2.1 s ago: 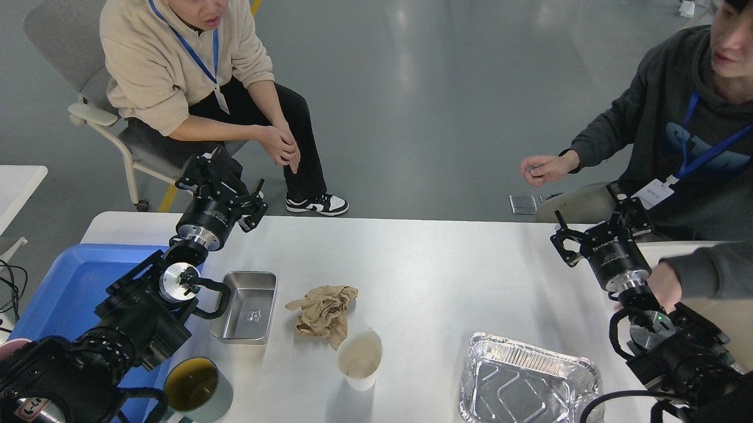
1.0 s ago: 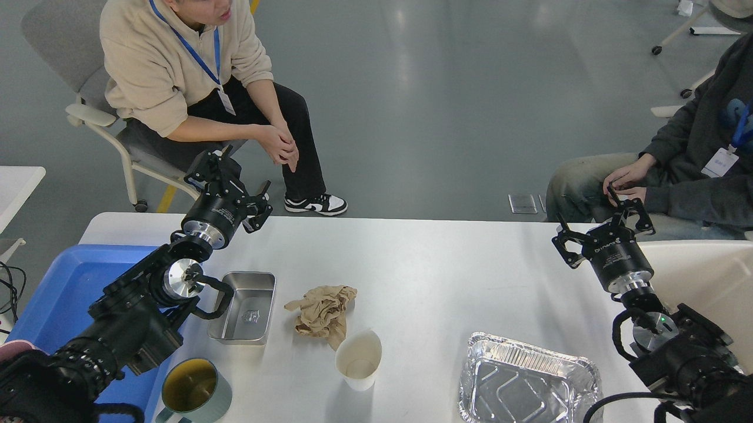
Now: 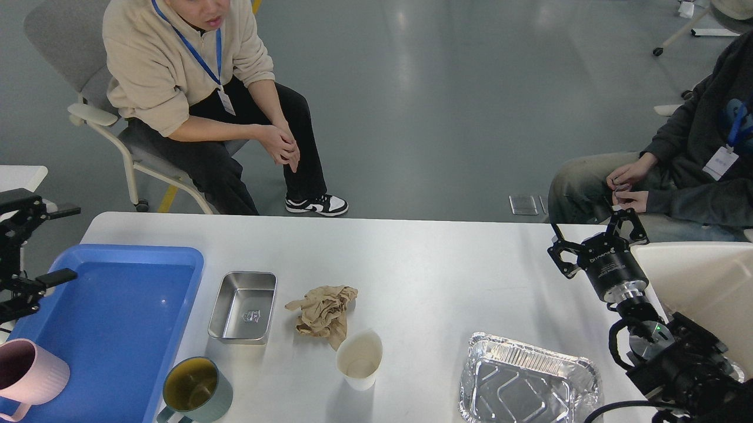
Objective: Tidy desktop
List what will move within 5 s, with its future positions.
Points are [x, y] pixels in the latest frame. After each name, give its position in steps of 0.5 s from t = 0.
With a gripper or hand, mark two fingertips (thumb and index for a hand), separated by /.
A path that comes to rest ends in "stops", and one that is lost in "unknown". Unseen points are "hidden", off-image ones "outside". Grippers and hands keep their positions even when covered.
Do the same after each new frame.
teal mug with yellow inside: [196, 390] [196, 390] [196, 390] [196, 390] [196, 390] [196, 390] [197, 390] [200, 390] [221, 378] [215, 297] [172, 270]
robot's left gripper: [72, 209]/[68, 268] [46, 190]/[39, 253] [82, 230]/[64, 285] [137, 320]/[98, 360] [174, 356]/[129, 378] [190, 367]/[151, 378] [203, 373]/[171, 378] [199, 371]/[188, 373] [198, 370]/[197, 370] [192, 305]/[191, 305] [129, 256]/[127, 256]

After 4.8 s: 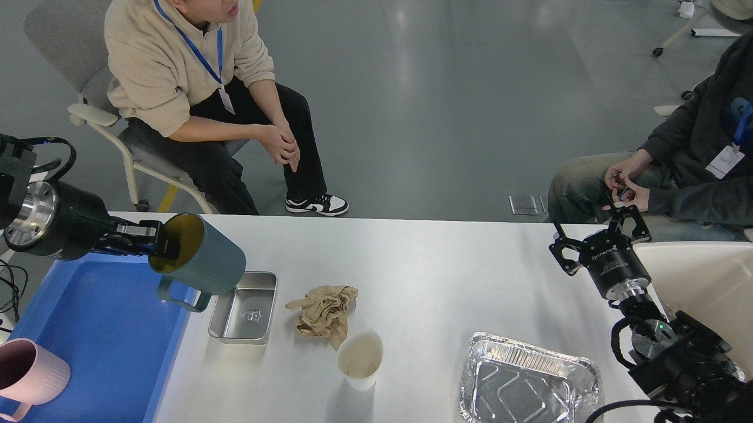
teal mug with yellow inside: [199, 257] [122, 293] [86, 339] [105, 365] stops
hand of person in beige sweater on the left: [294, 146]/[291, 163] [294, 146]/[291, 163] [294, 146]/[291, 163] [294, 146]/[291, 163] [294, 146]/[291, 163] [294, 146]/[291, 163] [289, 149]/[284, 166] [263, 144]/[258, 158] [249, 132]/[243, 146] stops
hand of person in beige sweater on the right: [291, 150]/[295, 173] [291, 150]/[295, 173] [291, 150]/[295, 173] [291, 150]/[295, 173] [291, 150]/[295, 173] [291, 150]/[295, 173] [284, 153]/[287, 177] [252, 143]/[250, 161] [238, 135]/[236, 154] stops
robot's left gripper: [173, 247]/[171, 247] [52, 292]/[51, 292] [56, 357]/[55, 358] [77, 365]/[62, 372] [85, 334]/[34, 361] [58, 188]/[19, 225] [62, 77]/[68, 130] [52, 120]/[52, 167] [69, 91]/[81, 145] [89, 186]/[68, 227] [6, 217]/outside
robot's right gripper: [598, 192]/[553, 216] [599, 192]/[554, 216] [599, 196]/[554, 220] [600, 196]/[555, 221] [600, 196]/[555, 220] [590, 192]/[546, 217] [586, 194]/[542, 218] [579, 195]/[535, 220] [569, 196]/[527, 221] stops

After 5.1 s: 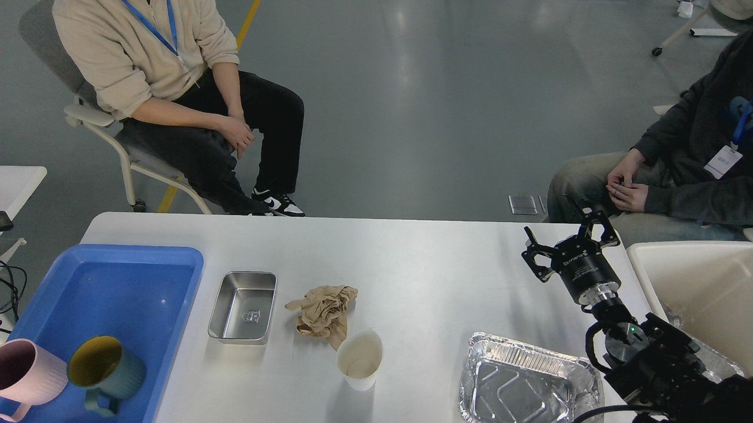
small steel tray: [244, 307] [244, 307] [244, 307] [244, 307] [244, 307] [243, 307] [241, 306] [237, 304] [230, 279] [158, 215] [112, 216]
robot's left gripper: [4, 216]/outside [55, 184]/[23, 216] [205, 250]/[165, 260] [221, 279]/[183, 286] [225, 294]/[193, 296] [232, 298]/[204, 297] [231, 299]/[208, 299] [210, 303]/[210, 303] [210, 275]/[209, 275] [146, 180]/[144, 180] [110, 165]/[108, 165]

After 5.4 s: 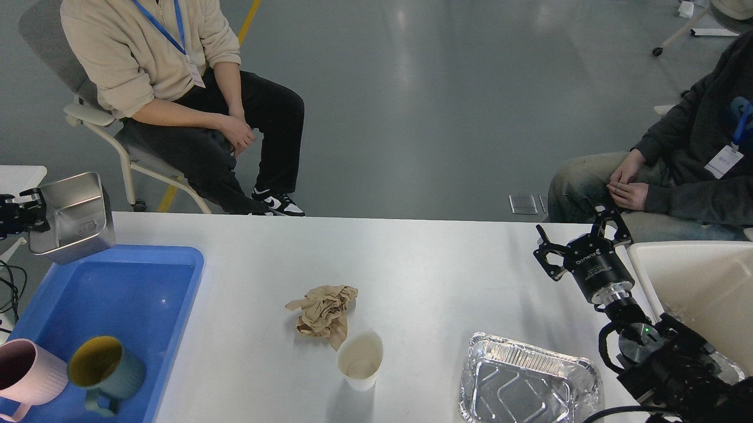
small steel tray: [71, 217] [81, 276] [84, 287] stops
robot's left gripper: [42, 234]/[39, 235] [58, 274]/[52, 277] [71, 267]/[48, 282] [74, 184]/[56, 223] [133, 119]/[133, 162] [225, 107]/[246, 150] [245, 151]/[274, 189] [235, 149]/[265, 185] [237, 145]/[268, 181] [256, 150]/[287, 186] [277, 162]/[307, 197]
robot's right gripper: [579, 198]/[536, 223] [579, 201]/[537, 226] [579, 201]/[536, 227] [578, 198]/[536, 224] [580, 200]/[538, 226] [582, 197]/[540, 223] [604, 195]/[560, 221] [618, 178]/[574, 207] [618, 172]/[575, 202] [641, 218]/[654, 261] outside

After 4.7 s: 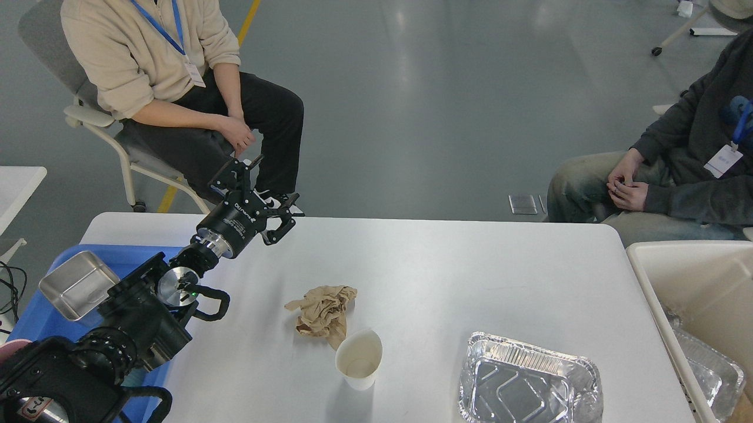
aluminium foil tray: [531, 383] [531, 383] [531, 383] [531, 383] [531, 383] [530, 383] [529, 382] [558, 351] [624, 312] [602, 274] [495, 227]
hand of person in beige sweater on the left: [253, 135]/[247, 149] [253, 134]/[247, 148] [252, 133]/[246, 148] [251, 133]/[245, 147] [252, 133]/[246, 147] [253, 133]/[247, 147] [252, 133]/[246, 147] [222, 113]/[221, 124] [167, 109]/[162, 123] [132, 120]/[118, 136] [122, 122]/[109, 135]
hand of person in beige sweater on the right: [240, 137]/[237, 156] [240, 137]/[237, 157] [238, 137]/[234, 155] [237, 136]/[232, 154] [239, 137]/[235, 156] [240, 137]/[236, 156] [239, 137]/[235, 156] [228, 134]/[230, 149] [207, 112]/[213, 125] [195, 95]/[200, 108] [195, 94]/[200, 107]
robot's left gripper: [265, 159]/[296, 195] [279, 162]/[309, 198] [268, 166]/[297, 201] [255, 181]/[285, 215] [252, 184]/[281, 218] [248, 186]/[277, 220] [247, 186]/[276, 220] [248, 186]/[277, 220] [251, 185]/[280, 219] [250, 181]/[280, 215] [228, 180]/[259, 214]
robot's right gripper: [733, 270]/outside outside [681, 344]/[733, 364] [609, 387]/[655, 403] [590, 404]/[634, 422] [582, 417]/outside [575, 416]/[575, 416] [584, 376]/[584, 376] [689, 320]/[689, 320] [685, 302]/[685, 302] [532, 236]/[532, 236]

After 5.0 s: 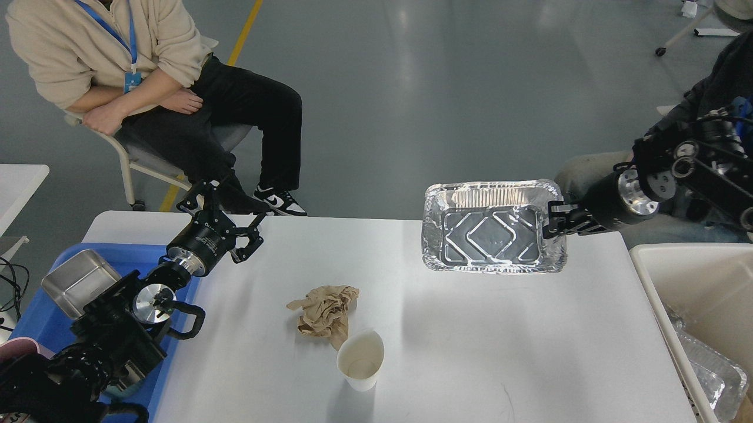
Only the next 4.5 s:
aluminium foil tray: [494, 227] [438, 225] [412, 212] [410, 216] [409, 225] [407, 227] [401, 228] [393, 223] [391, 216] [393, 215]
hand of person in dark hoodie on the left: outside outside outside outside [651, 157]/[619, 151] [652, 157]/[624, 154] [651, 159]/[628, 156] [646, 155]/[624, 152] [648, 151]/[628, 149] [649, 134]/[631, 135]
robot's left gripper: [227, 180]/[258, 214] [224, 176]/[255, 210] [209, 166]/[242, 199] [214, 145]/[244, 182] [195, 187]/[196, 237] [152, 237]/[138, 289] [238, 263]/[209, 303] [298, 278]/[261, 303] [336, 299]/[299, 310] [342, 308]/[312, 313]
robot's right gripper: [531, 236]/[531, 236] [478, 233]/[478, 233] [458, 238]/[458, 238] [455, 242]/[455, 242] [454, 252]/[454, 252] [453, 251]/[453, 251] [447, 250]/[447, 250] [439, 248]/[439, 248] [438, 240]/[438, 240] [440, 240]/[440, 240]

